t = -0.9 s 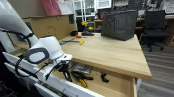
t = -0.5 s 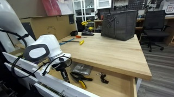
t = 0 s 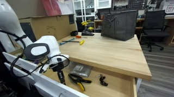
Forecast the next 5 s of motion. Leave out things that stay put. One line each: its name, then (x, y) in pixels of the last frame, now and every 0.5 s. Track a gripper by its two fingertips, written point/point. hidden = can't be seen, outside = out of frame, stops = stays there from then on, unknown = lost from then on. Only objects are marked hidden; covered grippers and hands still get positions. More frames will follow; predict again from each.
gripper: (65, 86)/(65, 86) (61, 84)/(61, 84) (54, 74)/(54, 74) (49, 61)/(49, 61) (38, 57)/(38, 57) (38, 56)/(38, 53) (38, 56)/(37, 49) (31, 50)/(29, 45) (29, 44)/(28, 43) (34, 50)/(34, 50) (35, 55)/(35, 55)

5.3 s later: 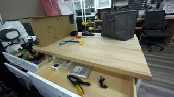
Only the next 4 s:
white-fronted wooden drawer with tape rolls: (28, 59) (28, 59) (26, 60) (24, 61) (23, 62) stops
gripper: (35, 57)/(35, 57) (34, 61)/(34, 61) (31, 64)/(31, 64) (27, 66)/(27, 66) (26, 67)/(26, 67) (28, 59)/(28, 59) (27, 46)/(23, 45) (27, 35)/(22, 34) (25, 31)/(21, 31)

